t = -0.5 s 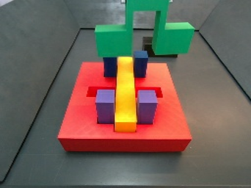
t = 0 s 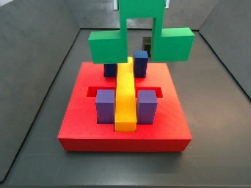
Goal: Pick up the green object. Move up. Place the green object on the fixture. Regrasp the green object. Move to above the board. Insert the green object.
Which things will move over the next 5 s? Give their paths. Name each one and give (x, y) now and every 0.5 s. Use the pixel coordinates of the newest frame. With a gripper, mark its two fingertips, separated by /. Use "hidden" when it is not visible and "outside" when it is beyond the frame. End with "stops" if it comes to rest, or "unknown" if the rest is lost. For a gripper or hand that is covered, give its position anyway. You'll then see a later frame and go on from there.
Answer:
green arch-shaped block: (141, 31) (139, 33) (137, 36) (134, 45) (130, 57) (127, 63) (125, 66) (125, 67) (126, 68) (127, 69) (126, 71)
gripper: (153, 6)/(128, 7) (150, 5)/(125, 6) (148, 7)/(123, 9) (144, 24)/(121, 25) (140, 39)/(119, 39) (137, 47)/(116, 46) (135, 52)/(115, 51) (135, 52)/(115, 51) (139, 53)/(118, 52) stops

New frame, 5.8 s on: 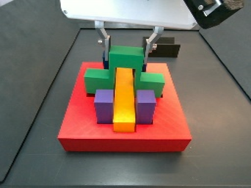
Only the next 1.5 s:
green arch-shaped block: (125, 74) (126, 78) (126, 83) (126, 86)
gripper: (136, 60)/(116, 58) (139, 64)/(119, 62) (138, 72)/(119, 71) (136, 76)/(119, 75)

